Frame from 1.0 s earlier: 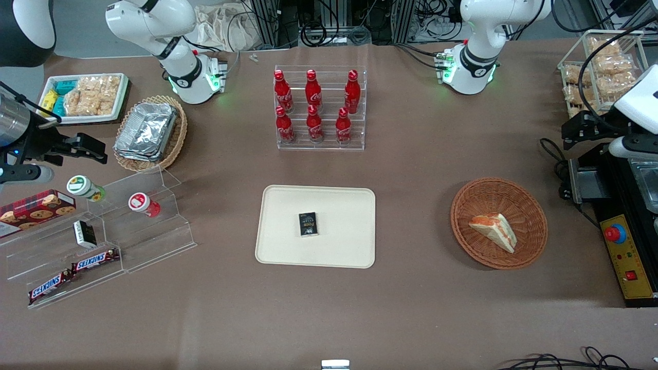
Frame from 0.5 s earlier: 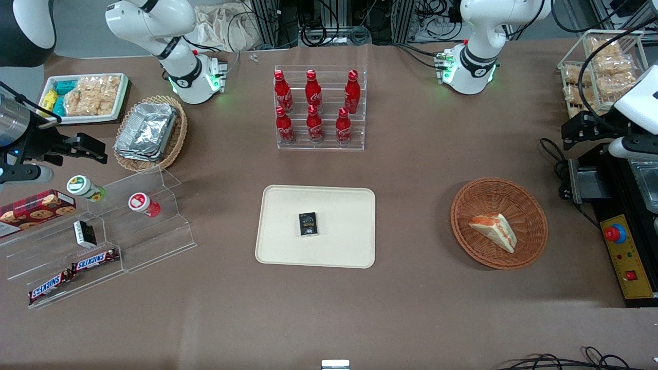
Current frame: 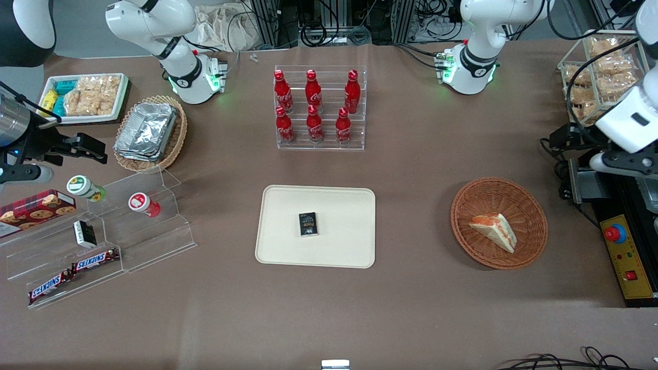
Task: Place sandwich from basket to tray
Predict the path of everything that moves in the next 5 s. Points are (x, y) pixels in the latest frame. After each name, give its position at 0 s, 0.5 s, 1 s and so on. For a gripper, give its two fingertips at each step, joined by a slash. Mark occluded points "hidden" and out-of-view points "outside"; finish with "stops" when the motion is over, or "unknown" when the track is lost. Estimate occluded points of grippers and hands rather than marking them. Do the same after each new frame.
triangular sandwich: (495, 231) (495, 231) (495, 231) (495, 231) (495, 231) (498, 224) (510, 205) (520, 187) (458, 184) (403, 202) (379, 211)
gripper: (552, 158)/(598, 164) (523, 180)/(561, 182) (502, 212)/(531, 203) (494, 232)/(515, 217) (492, 236)/(512, 219) (501, 232)/(509, 226) (522, 207)/(526, 204) (537, 191)/(542, 189) (460, 175)/(465, 175) (394, 192)/(398, 192) (360, 212)/(364, 213)

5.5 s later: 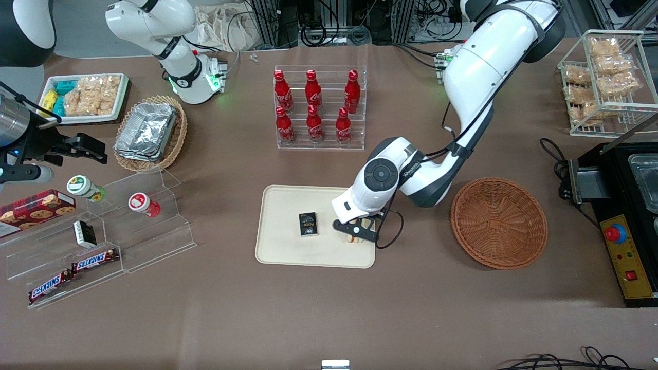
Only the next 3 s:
gripper: (354, 217)/(359, 218) (359, 209)/(384, 214) (420, 185)/(457, 193) (498, 170)/(542, 173) (532, 166)/(576, 165) (545, 163)/(590, 160) (557, 161)/(600, 156)

